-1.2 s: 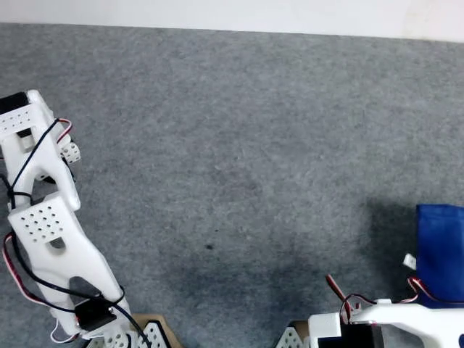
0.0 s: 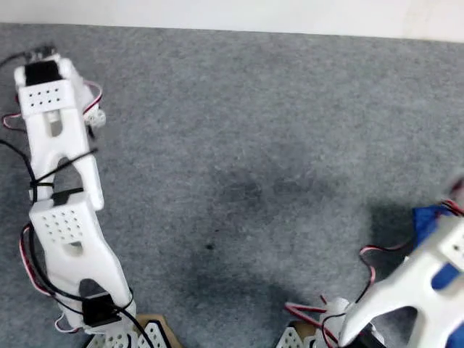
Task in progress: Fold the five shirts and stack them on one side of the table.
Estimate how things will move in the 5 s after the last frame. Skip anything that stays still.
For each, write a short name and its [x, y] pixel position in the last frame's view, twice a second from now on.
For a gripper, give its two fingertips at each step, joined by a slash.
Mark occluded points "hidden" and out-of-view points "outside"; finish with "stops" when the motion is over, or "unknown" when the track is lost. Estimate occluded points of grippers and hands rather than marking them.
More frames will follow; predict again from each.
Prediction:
left gripper: [93, 139]/[78, 142] [74, 119]/[59, 123] [88, 188]/[72, 190] [119, 217]/[110, 208] [128, 221]/[122, 219] [128, 226]/[122, 225] [128, 226]/[122, 225] [125, 233]/[119, 232] stops
right gripper: outside [324, 175]/[343, 175] [287, 218]/[304, 216] [276, 238]/[287, 235] [273, 256]/[281, 253] stops

